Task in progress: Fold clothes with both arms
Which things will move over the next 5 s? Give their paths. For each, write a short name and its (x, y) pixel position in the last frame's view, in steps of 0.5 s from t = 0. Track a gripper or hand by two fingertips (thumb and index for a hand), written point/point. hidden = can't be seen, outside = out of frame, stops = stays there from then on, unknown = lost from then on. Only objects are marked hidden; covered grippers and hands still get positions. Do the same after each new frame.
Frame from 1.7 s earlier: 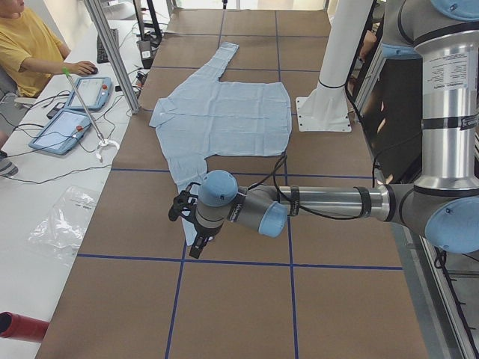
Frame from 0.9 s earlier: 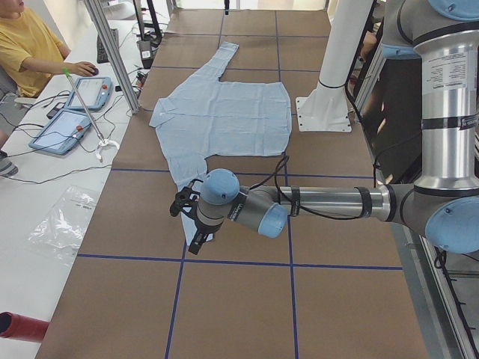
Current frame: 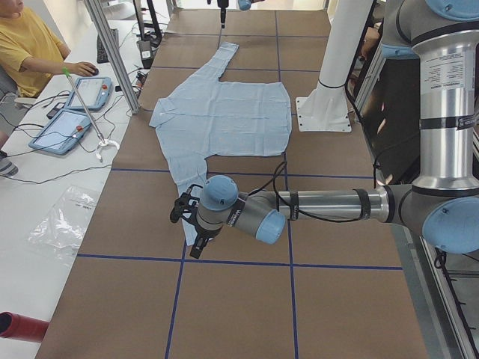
robot's right gripper: (224, 29)/(224, 23) (223, 34)/(223, 28) (223, 36)/(224, 31) (224, 39)/(225, 33) (226, 41)/(226, 36) (226, 43)/(226, 38) (225, 44)/(226, 39) (225, 44)/(226, 39) (226, 44)/(226, 40) (226, 44)/(226, 42) (222, 42)/(222, 42)

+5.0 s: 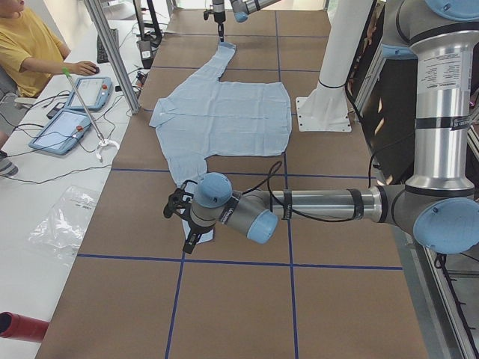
hand on the left: outside outside outside (61, 50)/(66, 53) (78, 41)/(83, 41) (93, 33)/(98, 30) stops
robot's left gripper: (190, 247)/(202, 223) (190, 246)/(202, 223) (190, 246)/(202, 223) (190, 246)/(202, 223) (189, 245)/(202, 222) (189, 244)/(202, 221) (186, 240)/(200, 217) (175, 236)/(185, 212) (179, 228)/(187, 207) (183, 244)/(190, 223) (198, 239)/(202, 218)
robot's right gripper: (222, 42)/(222, 42) (221, 45)/(221, 45) (216, 61)/(216, 61) (201, 84)/(201, 84) (192, 98)/(192, 98) (194, 109)/(194, 109) (195, 113)/(197, 112) (193, 114)/(201, 110) (201, 101)/(208, 98) (203, 81)/(210, 80) (203, 76)/(211, 75)

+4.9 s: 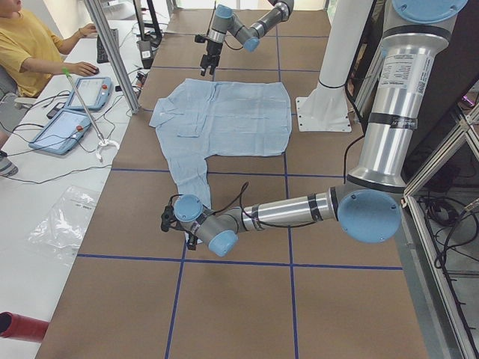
light blue shirt: (216, 130) (216, 130) (216, 130) (216, 130) (216, 130) (217, 129) (217, 128) (218, 126) (219, 123) (220, 120) (221, 118)
robot's left gripper: (196, 242)/(200, 220) (207, 239)/(209, 217) (213, 242)/(215, 221) (211, 246)/(212, 225) (211, 244)/(212, 230) (211, 238)/(212, 234) (209, 224)/(209, 224) (184, 171)/(184, 171) (188, 114)/(188, 113) (198, 88)/(198, 88) (206, 80)/(206, 80)
robot's right gripper: (203, 76)/(211, 75) (203, 76)/(211, 75) (203, 75)/(210, 74) (202, 74)/(210, 72) (203, 73)/(210, 72) (203, 73)/(211, 72) (202, 72)/(210, 71) (200, 66)/(209, 65) (202, 60)/(210, 58) (204, 57)/(211, 54) (203, 57)/(210, 54)

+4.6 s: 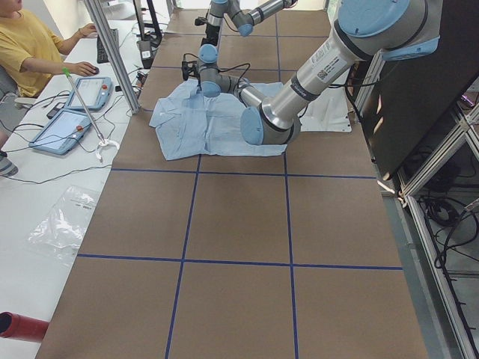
robot's left gripper: (200, 85)/(200, 85) (208, 80)/(208, 80) (210, 80)/(210, 80) (212, 84)/(211, 72) (221, 97)/(221, 81) (228, 118)/(230, 101) (234, 129)/(235, 113) (244, 135)/(245, 118) stops
robot's right gripper: (203, 57)/(211, 54) (203, 56)/(210, 54) (202, 56)/(210, 53) (203, 56)/(210, 53) (221, 67)/(228, 64) (256, 80)/(263, 74) (276, 86)/(282, 78) (277, 87)/(284, 79) (277, 88)/(284, 80) (277, 88)/(282, 82) (279, 86)/(280, 85)

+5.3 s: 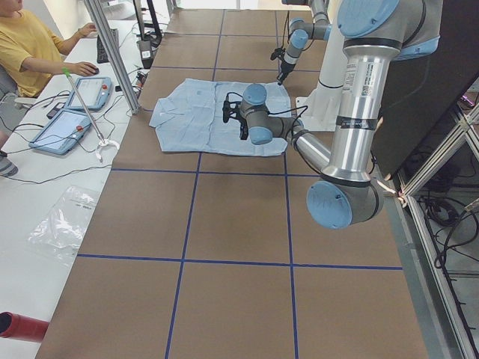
hand on the left: (91, 34)/(97, 30) (91, 34)/(97, 29) (91, 34)/(97, 29) (91, 34)/(97, 30) (85, 36)/(91, 34) (62, 46)/(67, 50) outside outside outside outside outside
robot's left gripper: (241, 138)/(242, 120) (258, 149)/(256, 132) (278, 150)/(273, 135) (282, 152)/(277, 138) (282, 155)/(277, 143) (281, 154)/(278, 148) (281, 154)/(279, 149) (281, 154)/(279, 150) (281, 152)/(281, 152) (282, 146)/(282, 146) (285, 134)/(285, 134)
robot's right gripper: (280, 85)/(280, 85) (280, 83)/(280, 83) (280, 82)/(280, 82) (280, 82)/(280, 82) (280, 82)/(280, 82) (280, 83)/(280, 82) (280, 83)/(280, 83) (280, 83)/(281, 83) (280, 83)/(280, 83) (280, 78)/(280, 78) (281, 73)/(281, 73)

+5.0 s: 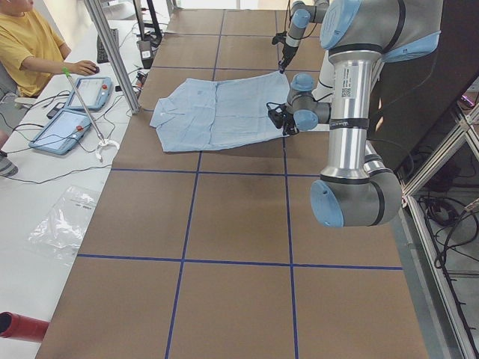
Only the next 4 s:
light blue shirt: (222, 114) (220, 114) (218, 114) (213, 115) (208, 116) (203, 117) (200, 117) stops
hand on the right: (91, 65)/(99, 69) (90, 65)/(98, 69) (89, 65)/(97, 69) (91, 64)/(99, 65) (95, 63)/(101, 59) (95, 63)/(102, 58) (91, 64)/(99, 65) (89, 65)/(97, 69) (90, 66)/(98, 70)
robot's left gripper: (285, 133)/(285, 133) (287, 131)/(287, 131) (277, 122)/(277, 122) (247, 116)/(247, 116) (231, 118)/(231, 118) (207, 129)/(207, 129) (195, 139)/(195, 139) (183, 143)/(183, 143) (175, 141)/(175, 141)
robot's right gripper: (282, 73)/(282, 73) (283, 69)/(283, 69) (272, 66)/(272, 66) (253, 59)/(253, 59) (238, 55)/(238, 55) (222, 58)/(222, 58) (204, 65)/(204, 65) (194, 69)/(194, 69) (191, 68)/(191, 68)

